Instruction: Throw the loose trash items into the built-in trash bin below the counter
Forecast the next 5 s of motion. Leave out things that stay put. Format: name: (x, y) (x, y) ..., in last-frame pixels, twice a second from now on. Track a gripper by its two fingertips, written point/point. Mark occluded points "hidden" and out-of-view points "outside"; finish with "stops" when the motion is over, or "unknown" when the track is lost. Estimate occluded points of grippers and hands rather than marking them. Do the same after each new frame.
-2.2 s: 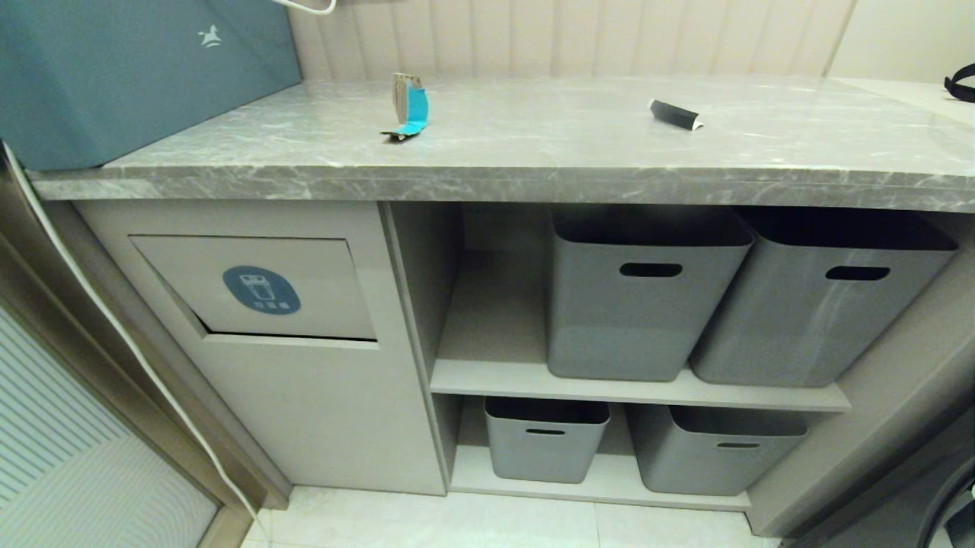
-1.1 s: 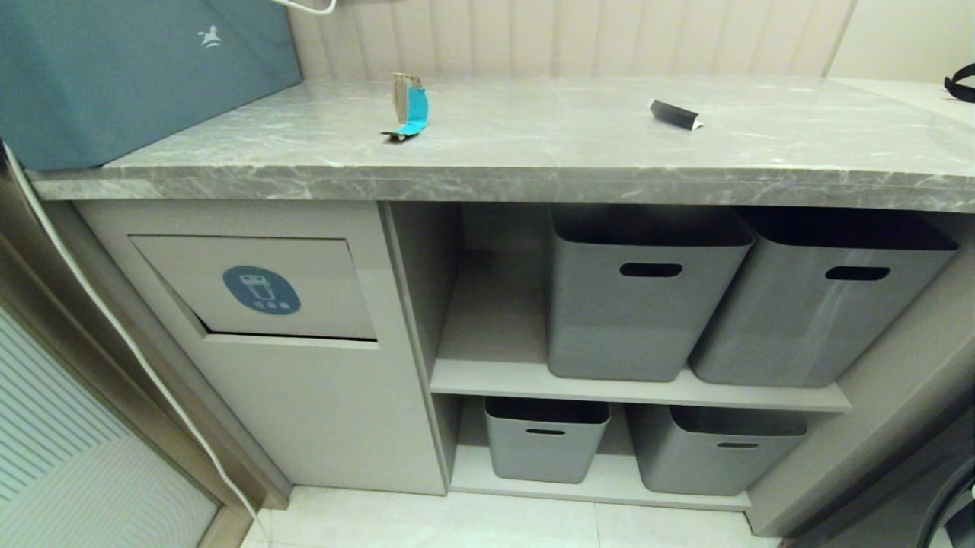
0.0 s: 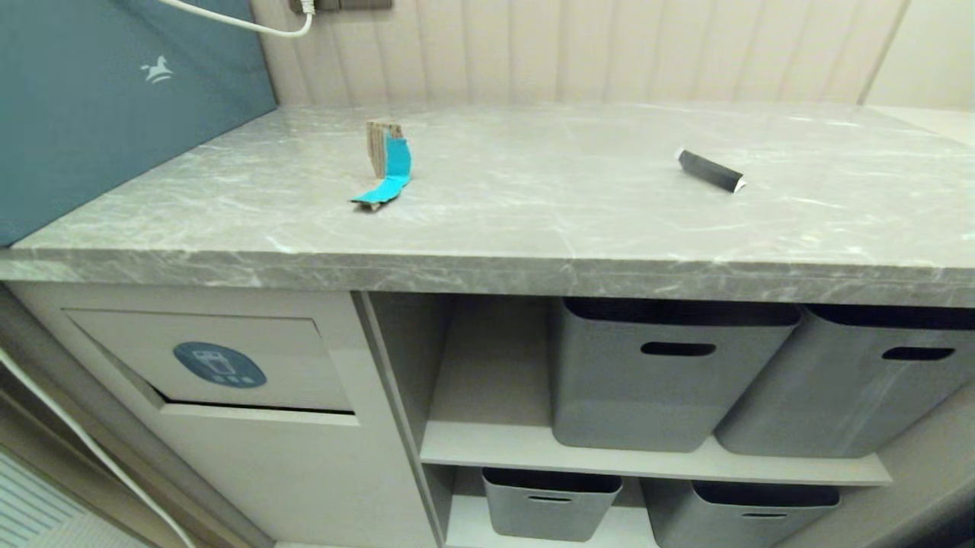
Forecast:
blue and brown cardboard scrap: (387, 166) (400, 234) (412, 291) (416, 319) stops
trash bin flap with blue sticker: (218, 362) (243, 397) (265, 428) (277, 443) stops
robot's left gripper: outside outside outside outside outside (190, 284)/(232, 284) (304, 265)/(356, 266) (374, 262)/(423, 269) (401, 270)/(452, 281) (399, 278)/(451, 295) (406, 279)/(445, 292)

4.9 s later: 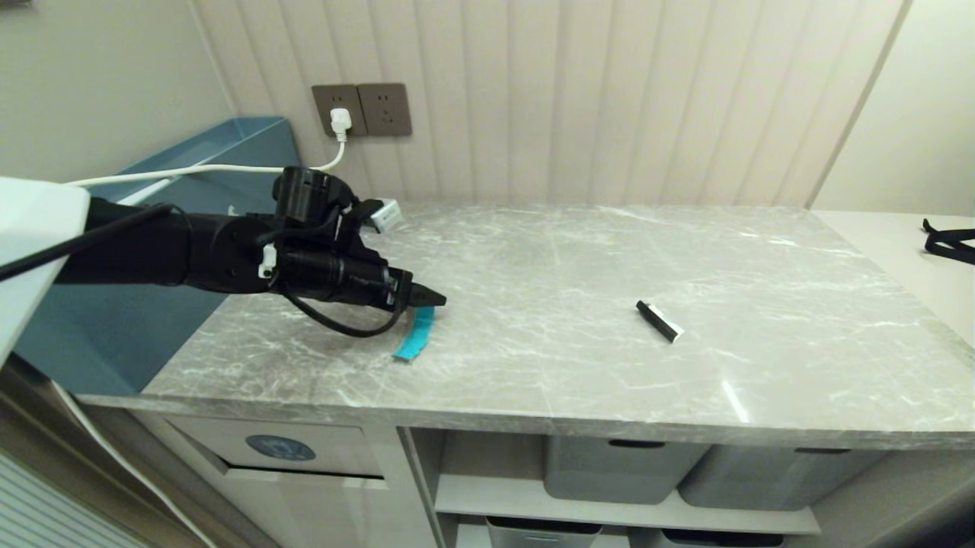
blue and brown cardboard scrap: (416, 323) (412, 315) (408, 308) (362, 323) (282, 372) (186, 471) (116, 543) hidden hidden hidden hidden
trash bin flap with blue sticker: (279, 446) (279, 446) (279, 446) (279, 446) (279, 446) (279, 446) (279, 446) (279, 446) (278, 445) (276, 442) (261, 422)
robot's left gripper: (401, 279)/(449, 295) (425, 281)/(428, 282) (422, 280)/(424, 280) (390, 248)/(392, 248) (276, 327)/(278, 328) (96, 437)/(99, 437) (78, 517)/(81, 517) outside outside outside outside

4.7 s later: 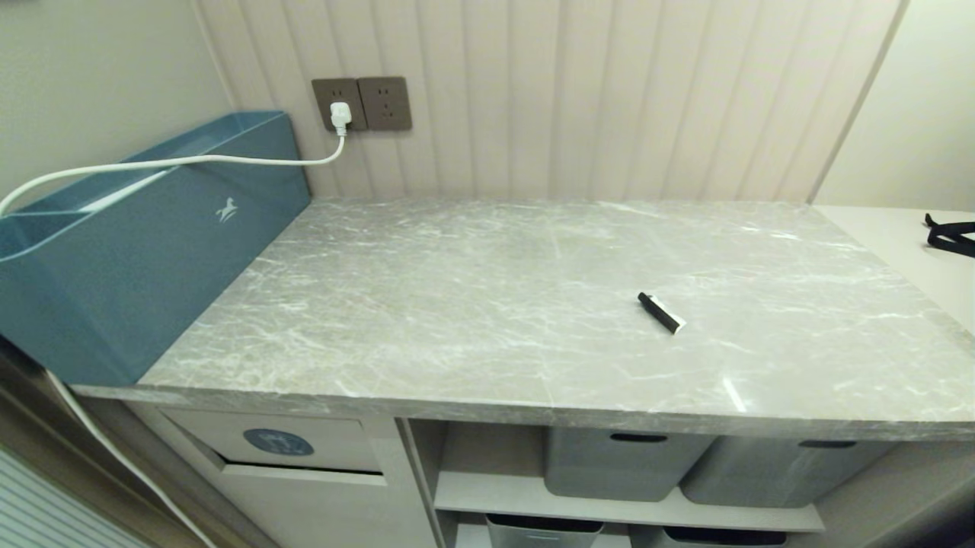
blue and brown cardboard scrap: hidden hidden hidden hidden (73, 515) (128, 457) (193, 398) (217, 391) (230, 372) (253, 363) (279, 365)
trash bin flap with blue sticker: (276, 441) (254, 412) (229, 379) (200, 341) (193, 330) (193, 330) (193, 330) (195, 327) (198, 319) stops
robot's left gripper: outside outside outside outside outside (125, 385)/(128, 384) (154, 368)/(157, 367) (191, 360)/(193, 359) (207, 345)/(209, 345) (208, 326)/(209, 326) (194, 335)/(223, 320)

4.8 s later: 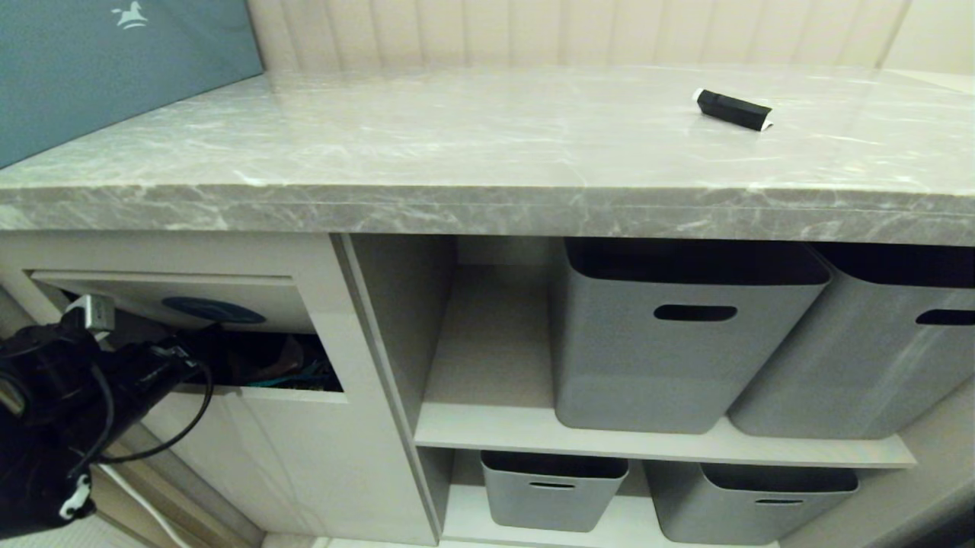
trash bin flap with blue sticker: (204, 306) (196, 321) (189, 333) (193, 331) (190, 333) (193, 331) (193, 330) (197, 340) (226, 377) (254, 413) (270, 434)
robot's left gripper: (200, 330)/(218, 321) (183, 341)/(224, 320) (107, 375)/(167, 341) (9, 373)/(97, 339) outside/(112, 490) outside outside stops

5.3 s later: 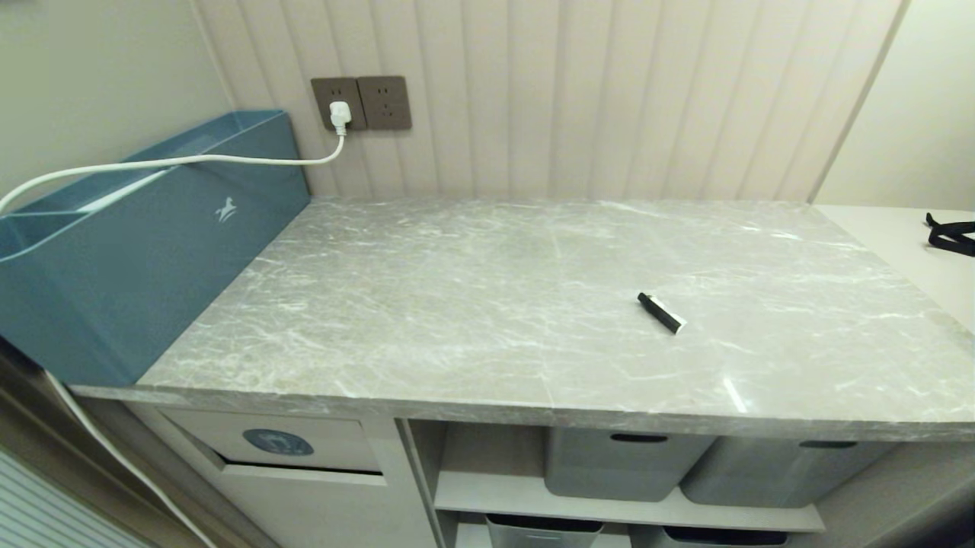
robot's left gripper: outside outside outside outside outside (338, 138)/(339, 137) (566, 171)/(567, 171) (666, 262)/(668, 263) (638, 259)/(640, 260) (424, 149)/(426, 148) (91, 251)/(93, 251)

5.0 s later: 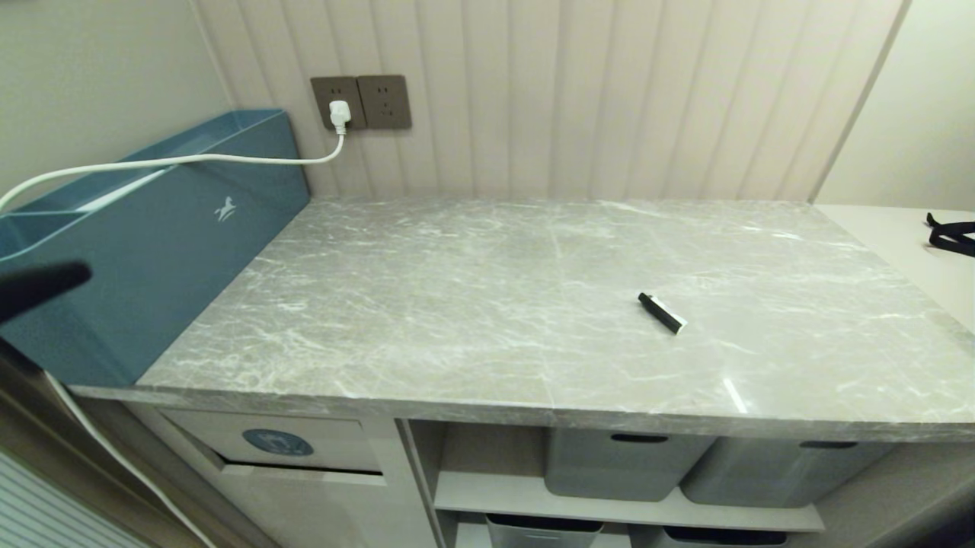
robot's left gripper: (91, 251)/(93, 251) outside outside outside stops
robot's right gripper: outside outside outside outside outside outside (908, 297)/outside (736, 337)/(797, 300) (680, 336)/(741, 297) (658, 330)/(720, 293) (645, 329)/(706, 295)

